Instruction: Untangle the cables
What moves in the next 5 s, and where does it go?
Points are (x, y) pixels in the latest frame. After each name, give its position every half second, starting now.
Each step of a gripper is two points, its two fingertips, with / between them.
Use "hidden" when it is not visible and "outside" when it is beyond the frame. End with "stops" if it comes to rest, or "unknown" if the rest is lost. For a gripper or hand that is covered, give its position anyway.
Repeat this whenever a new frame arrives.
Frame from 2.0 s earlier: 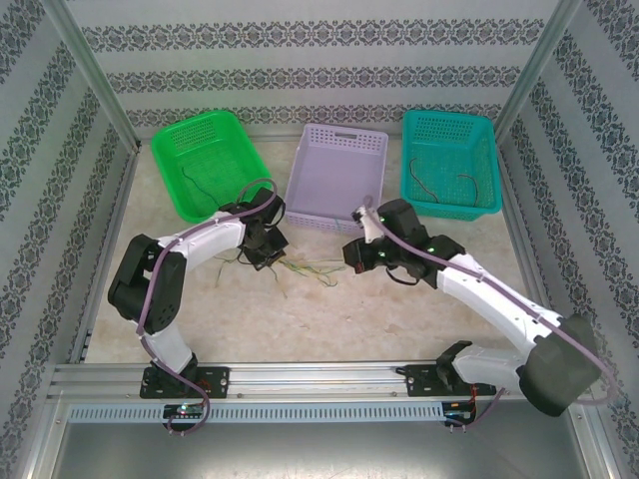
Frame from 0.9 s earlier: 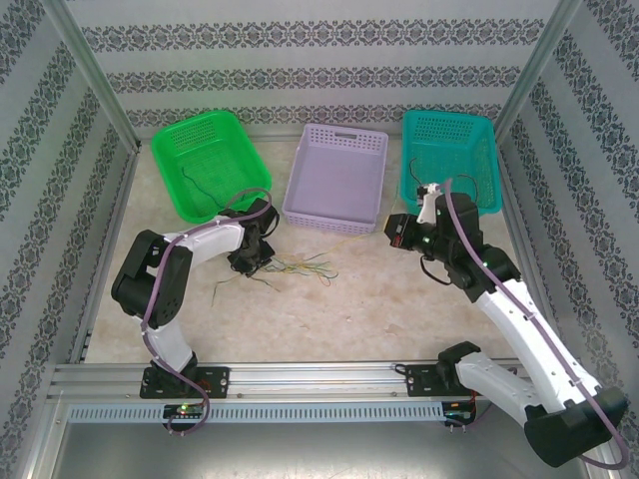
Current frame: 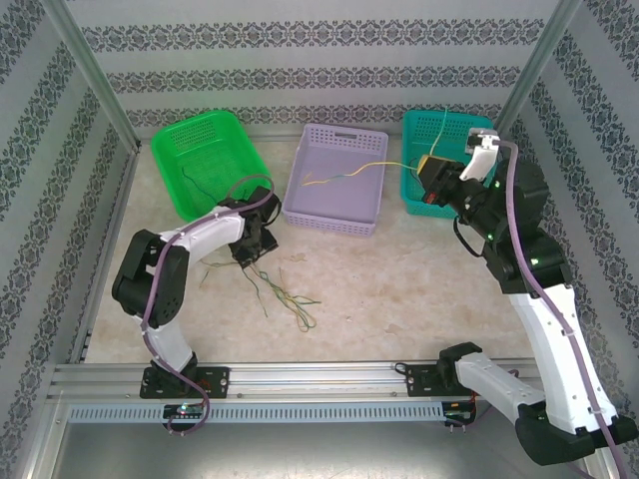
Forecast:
yellow cable: (384, 164) (373, 156) (353, 158) (338, 167) (325, 177) (323, 186) stops
orange-yellow cable: (290, 299) (290, 299) (290, 299) (290, 299) (290, 299) (290, 299) (287, 301) (278, 307) stops
green cable with yellow stripe: (260, 281) (260, 281) (260, 281) (260, 281) (260, 281) (260, 281) (259, 284) (256, 295) stops
robot's left gripper: (249, 261)/(266, 251) (248, 225)/(269, 206) (239, 226)/(258, 205) (236, 232)/(255, 212) (235, 237)/(253, 217) (241, 275)/(262, 256) (243, 290)/(256, 278) (253, 308)/(265, 298) (245, 300)/(258, 290) (252, 293)/(265, 282) (256, 298)/(266, 290)
robot's right gripper: (423, 160)/(424, 160) (403, 155)/(403, 155) (369, 154)/(370, 154) (347, 177)/(347, 177) (346, 180)/(360, 190) (351, 184)/(366, 188) (296, 309)/(309, 299) (288, 309)/(301, 298) (301, 283)/(321, 277) (301, 287)/(317, 295) (302, 290)/(310, 298)

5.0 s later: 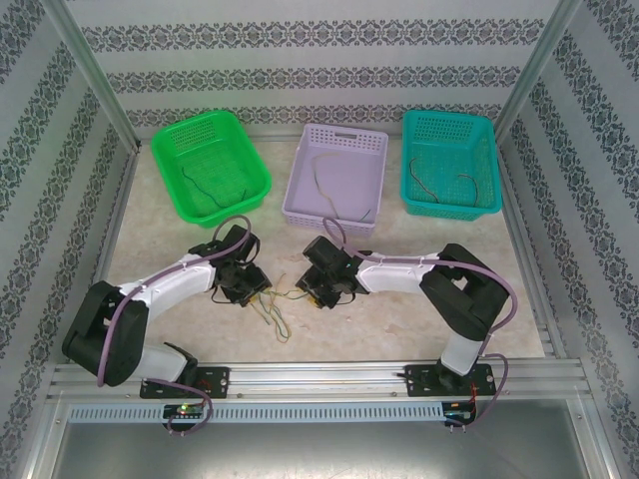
green and yellow striped cable: (277, 309) (304, 287) (332, 264) (358, 240) (376, 209) (394, 178) (380, 177) (356, 194) (349, 201) (350, 201) (351, 196)
orange-yellow cable: (275, 307) (286, 294) (297, 281) (306, 271) (301, 272) (296, 273) stops
green cable with yellow stripe: (254, 299) (259, 295) (264, 290) (268, 285) (264, 276) (261, 267) (257, 263) stops
robot's left gripper: (256, 297)/(266, 290) (267, 282)/(267, 282) (250, 279)/(250, 279) (251, 279)/(251, 279) (252, 279)/(252, 279) (260, 272)/(260, 272) (270, 222)/(285, 205) (293, 206)/(300, 181) (311, 207)/(312, 201) (312, 203)/(312, 203) (313, 177)/(313, 177)
robot's right gripper: (302, 290)/(310, 298) (316, 274)/(317, 275) (370, 253)/(370, 254) (420, 229)/(420, 229) (474, 174)/(474, 175) (481, 148)/(482, 148) (435, 165)/(435, 165) (405, 177)/(405, 177) (391, 182)/(391, 182) (395, 187)/(395, 187) (395, 190)/(395, 190)

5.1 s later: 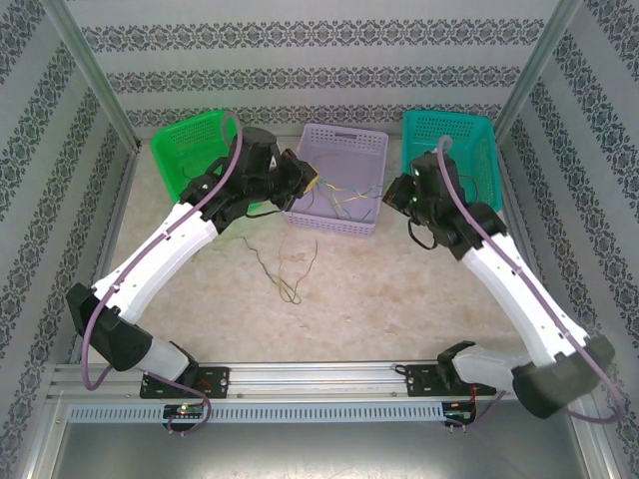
green and yellow striped cable: (351, 195) (359, 210) (362, 211) (356, 204) (346, 201) (342, 206) (344, 201) (357, 179) (369, 158) (349, 171) (348, 174)
robot's left gripper: (316, 176)/(316, 176) (326, 196)/(326, 196) (327, 217)/(327, 217) (322, 210)/(322, 210) (309, 198)/(309, 198) (311, 200)/(312, 200) (311, 200)/(311, 200) (324, 210)/(324, 210) (327, 201)/(327, 201) (307, 203)/(308, 203) (312, 198)/(312, 197)
robot's right gripper: (395, 188)/(395, 189) (392, 214)/(392, 214) (397, 205)/(397, 206) (390, 179)/(395, 190) (395, 175)/(415, 179) (357, 212)/(378, 203) (377, 212)/(378, 212) (409, 136)/(410, 136) (402, 113)/(402, 113) (419, 128)/(434, 141) (338, 178)/(350, 191)

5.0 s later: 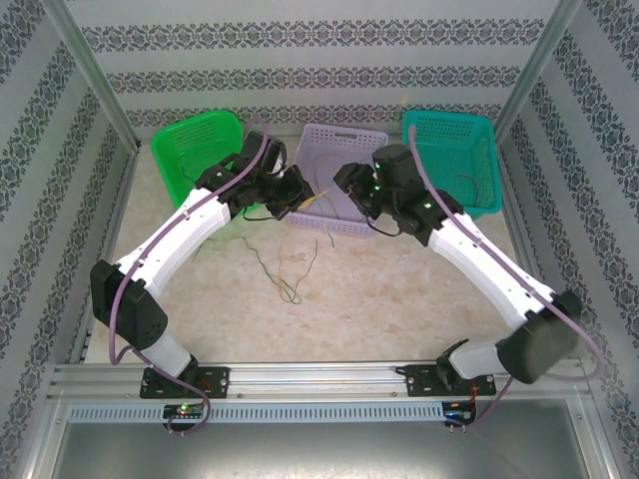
green and yellow striped cable: (348, 174) (348, 173) (348, 166) (349, 139) (348, 122) (330, 135) (327, 137) (327, 161) (324, 168) (320, 164) (315, 160)
robot's left gripper: (312, 198)/(312, 197) (313, 199)/(313, 199) (312, 197)/(312, 197) (304, 200)/(317, 185) (296, 194)/(305, 176) (314, 204)/(322, 190) (323, 203)/(323, 203) (288, 215)/(289, 215) (280, 218)/(286, 196) (303, 218)/(306, 188) (298, 216)/(298, 184)
robot's right gripper: (339, 178)/(350, 192) (321, 177)/(327, 187) (324, 184)/(332, 198) (322, 176)/(322, 176) (334, 173)/(334, 173) (326, 183)/(326, 183) (322, 188)/(322, 188) (320, 222)/(320, 222) (345, 196)/(345, 196) (335, 188)/(335, 188) (325, 207)/(326, 207)

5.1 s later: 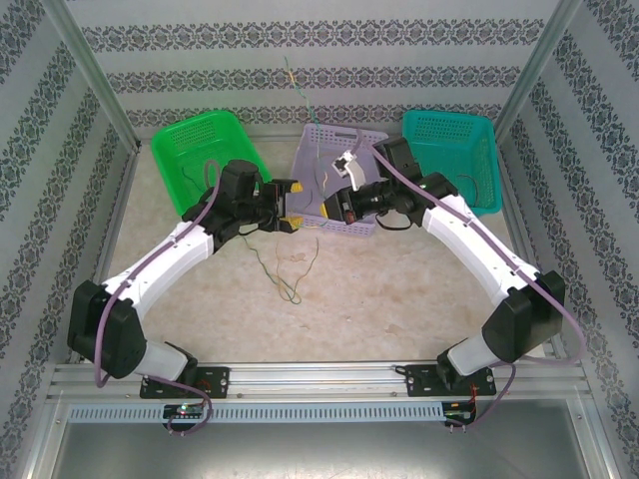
green and yellow striped cable: (315, 160) (316, 183) (324, 189) (338, 172) (343, 175) (357, 178) stops
orange-yellow cable: (294, 273) (294, 273) (294, 273) (294, 273) (294, 273) (294, 273) (294, 273) (294, 273) (299, 259) (318, 201) (328, 186)
green cable with yellow stripe: (256, 262) (256, 262) (256, 262) (256, 262) (256, 262) (256, 262) (256, 262) (256, 262) (258, 256) (269, 233) (269, 233)
robot's left gripper: (300, 216)/(301, 190) (284, 184)/(284, 183) (275, 190)/(279, 187) (254, 178)/(274, 161) (248, 198)/(268, 182) (239, 215)/(259, 197) (240, 281)/(257, 269) (242, 272)/(255, 258) (245, 269)/(254, 259) (240, 273)/(243, 270) (172, 221)/(178, 199)
robot's right gripper: (322, 211)/(322, 211) (325, 220)/(325, 220) (333, 228)/(334, 229) (350, 200)/(350, 200) (351, 212)/(359, 213) (357, 190)/(372, 189) (330, 246)/(344, 244) (276, 248)/(297, 246) (285, 228)/(285, 228) (320, 158)/(320, 158) (331, 155)/(331, 155)

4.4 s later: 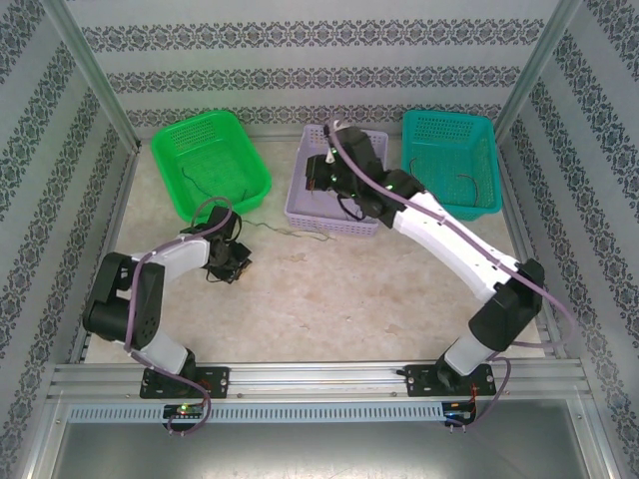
orange-yellow cable: (316, 204) (326, 189) (335, 180) (341, 180) (362, 180) (372, 174) (370, 164) (367, 158) (352, 169) (330, 187) (321, 187)
robot's left gripper: (243, 271)/(246, 268) (191, 236)/(198, 216) (184, 173)/(192, 158) (203, 173)/(215, 159) (221, 167)/(235, 156) (248, 165)/(262, 155) (285, 181)/(302, 175) (290, 180)/(310, 174) (280, 192)/(300, 186) (261, 204)/(281, 196) (246, 217)/(267, 208)
robot's right gripper: (311, 166)/(311, 166) (326, 160)/(327, 160) (330, 149)/(331, 149) (338, 146)/(339, 146) (370, 140)/(371, 140) (376, 145)/(376, 145) (380, 121)/(380, 121) (376, 91)/(377, 92) (360, 102)/(361, 102) (341, 158)/(342, 158) (329, 145)/(347, 149)

